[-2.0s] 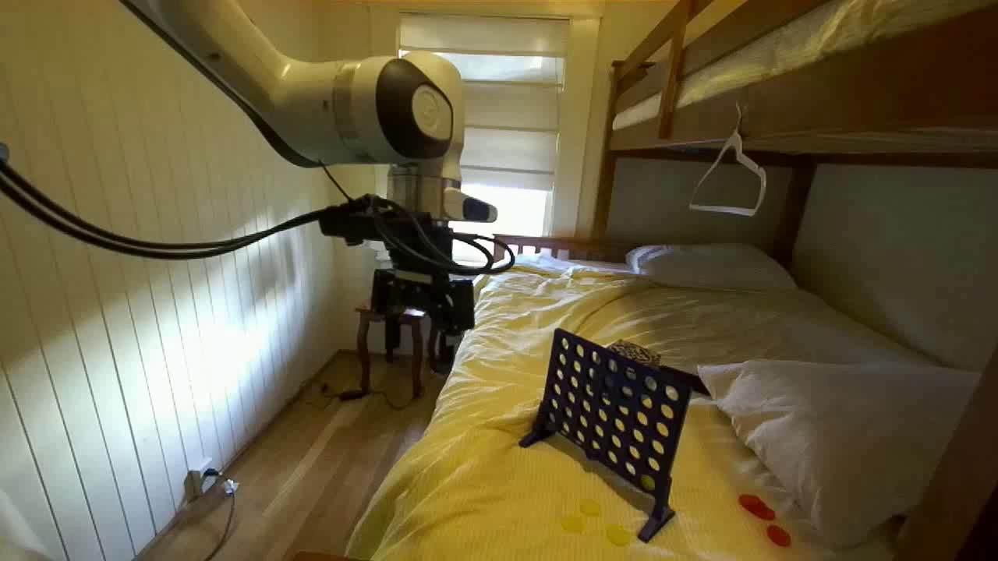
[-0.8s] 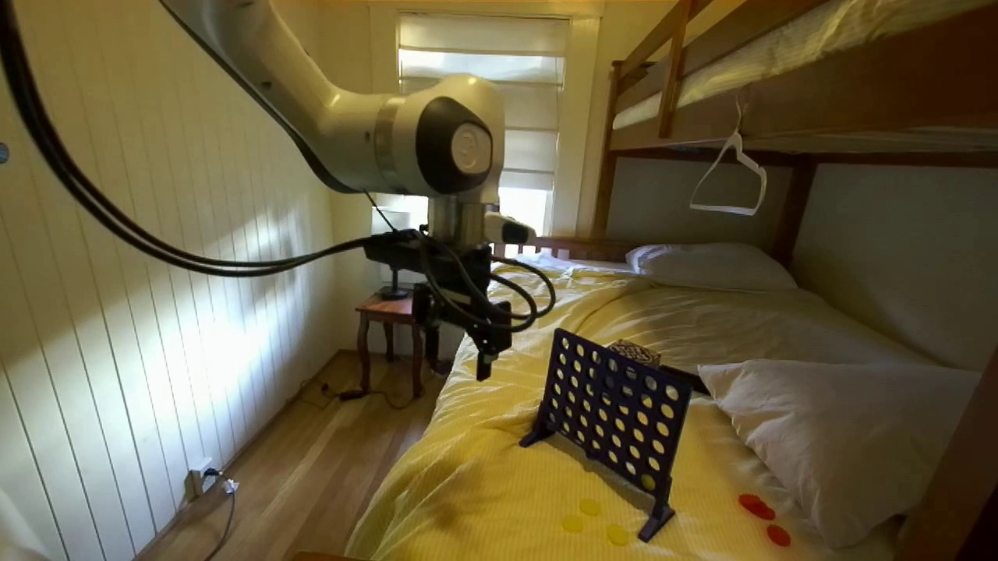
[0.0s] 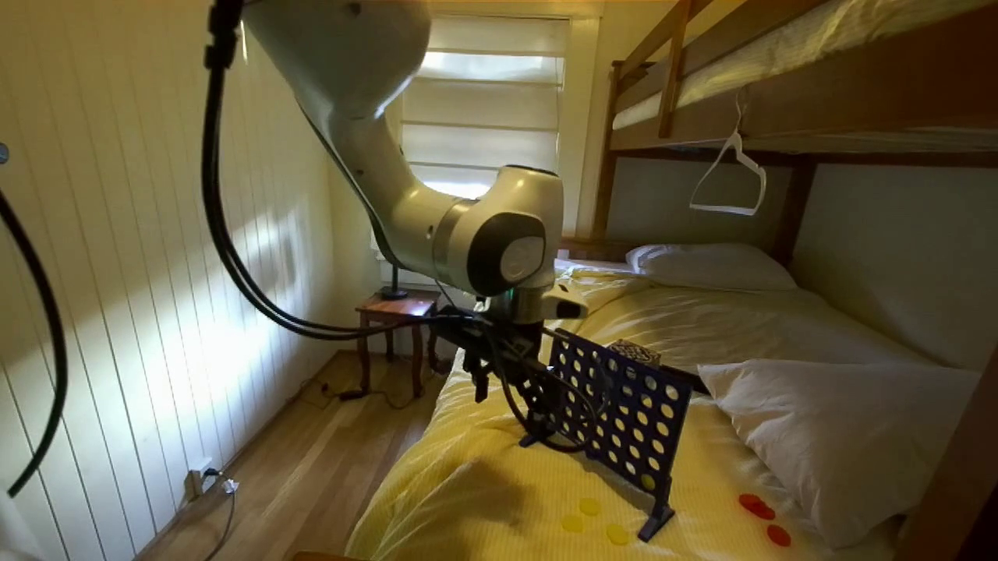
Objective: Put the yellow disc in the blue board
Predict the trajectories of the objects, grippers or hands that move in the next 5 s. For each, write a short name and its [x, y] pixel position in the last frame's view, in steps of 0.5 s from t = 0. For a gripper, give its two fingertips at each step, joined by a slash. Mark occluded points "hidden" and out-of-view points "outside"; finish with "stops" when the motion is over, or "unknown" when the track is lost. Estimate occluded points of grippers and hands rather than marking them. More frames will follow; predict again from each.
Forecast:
gripper: [531, 428]/[485, 401] [532, 429]/[486, 402] [541, 448]/[496, 419] [559, 473]/[512, 446] [577, 503]/[528, 477] [589, 517]/[539, 490] [596, 523]/[547, 496] [596, 525]/[550, 500] [583, 525]/[562, 514] [583, 524]/[563, 514] [596, 528]/[551, 506]

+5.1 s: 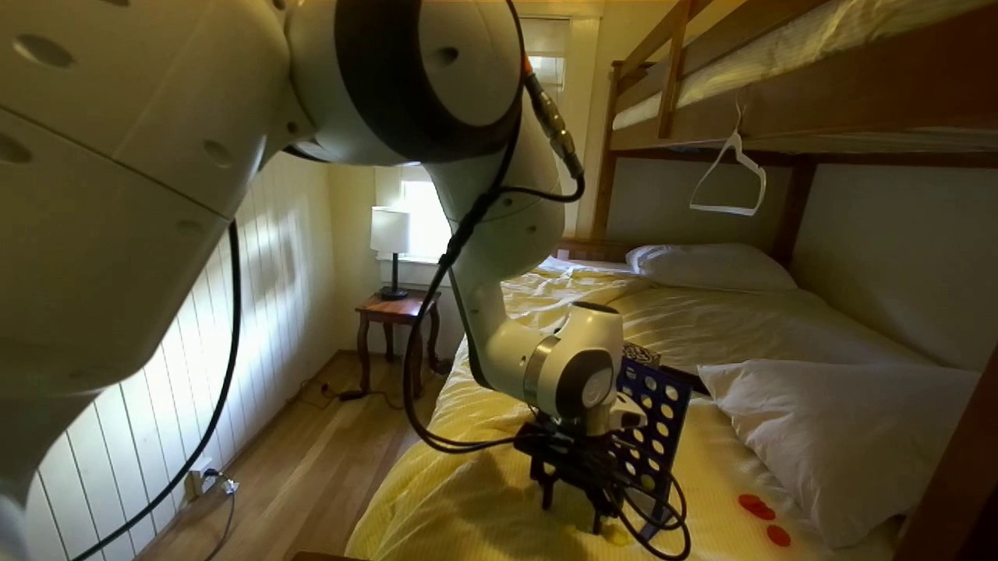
gripper: [596, 529]/[550, 507] [585, 531]/[558, 518] [572, 525]/[571, 524] [588, 532]/[563, 520] [599, 536]/[549, 513] [589, 538]/[553, 522] [582, 534]/[562, 525] [583, 531]/[563, 521] [579, 516]/[554, 500] [590, 514]/[544, 485] [582, 516]/[545, 492]

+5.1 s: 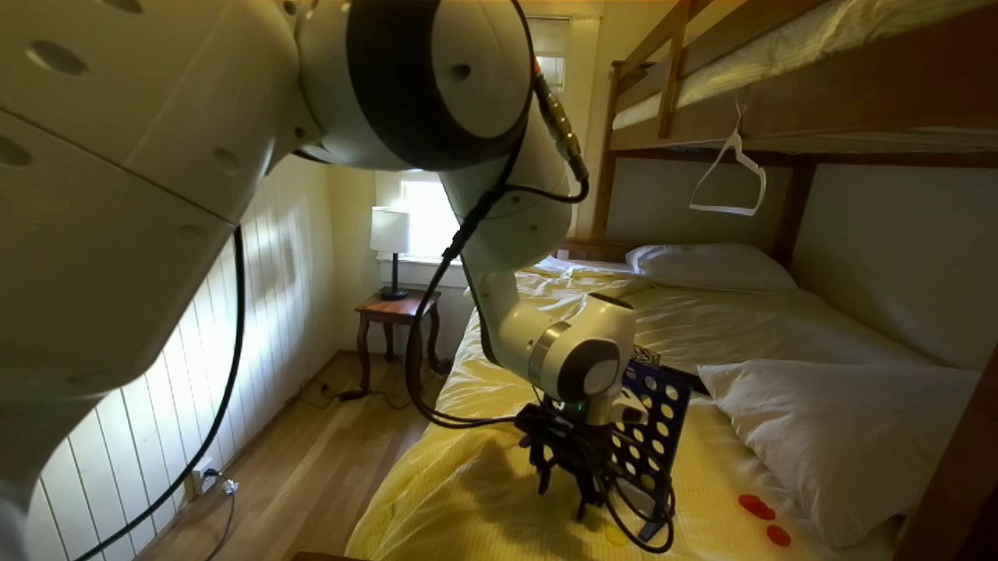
gripper: [581, 516]/[545, 493] [578, 512]/[547, 492] [579, 519]/[546, 500] [579, 518]/[548, 501] [578, 517]/[552, 504] [581, 519]/[555, 507] [577, 516]/[559, 508] [572, 513]/[566, 510] [586, 516]/[554, 502] [591, 515]/[551, 498] [592, 511]/[544, 491]

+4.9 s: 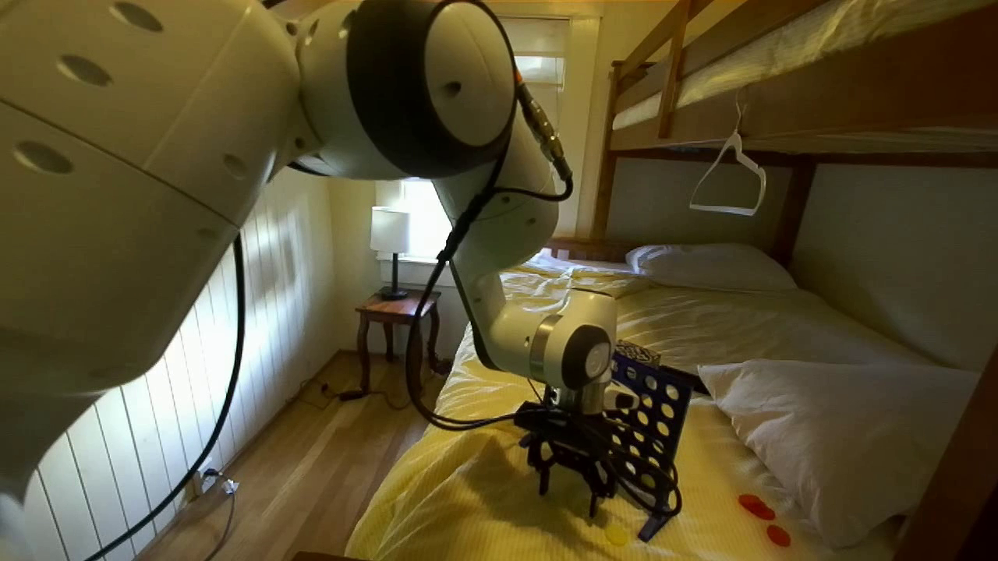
yellow disc: [571, 524] [571, 524] [571, 524] [571, 524] [571, 524] [569, 521] [569, 510] [569, 507] [567, 503] [564, 496] [557, 485]
gripper: [592, 513]/[547, 494] [581, 508]/[544, 493] [572, 503]/[547, 495] [569, 503]/[545, 495] [570, 508]/[545, 501] [566, 511]/[550, 506] [562, 505]/[558, 504] [562, 504]/[558, 503] [561, 500]/[557, 499] [554, 491]/[550, 490] [550, 482]/[547, 480]

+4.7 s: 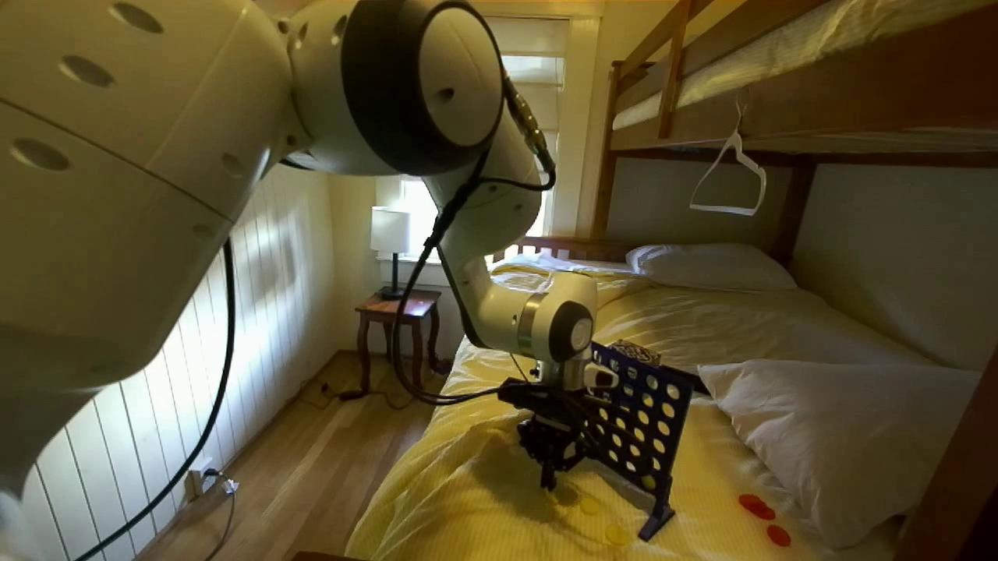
yellow disc: [563, 494] [555, 481] [546, 466] [535, 440] [538, 411] [564, 387] [585, 374] [586, 367] [596, 355] [613, 356] [632, 358]
gripper: [552, 488]/[548, 486] [550, 478]/[546, 476] [543, 462]/[539, 459] [535, 436]/[533, 433] [544, 404]/[542, 400] [571, 382]/[570, 378] [588, 370]/[588, 365] [591, 361]/[591, 357] [598, 352]/[599, 348] [624, 343]/[626, 339] [641, 354]/[643, 350]

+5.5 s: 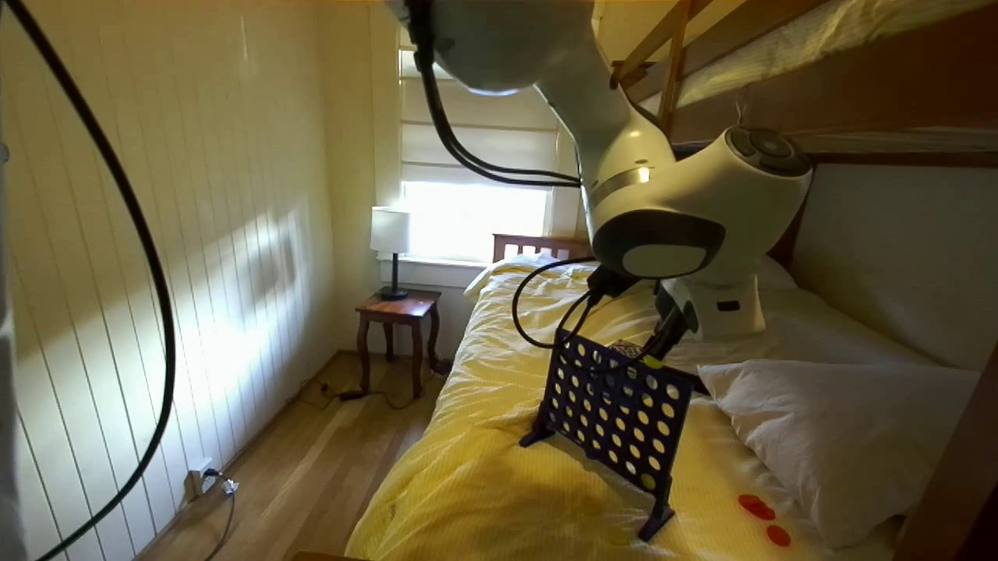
yellow disc: [652, 360] [655, 362] [655, 364] [654, 365] [649, 381] [637, 435] [629, 468] stops
gripper: [659, 356]/[661, 353] [662, 358]/[665, 355] [662, 359]/[665, 356] [661, 360]/[664, 357] [659, 361]/[662, 358] [662, 362]/[664, 359] [660, 367]/[663, 364] [654, 372]/[670, 355] [648, 365]/[680, 330] [640, 359]/[664, 318] [633, 387]/[637, 341]

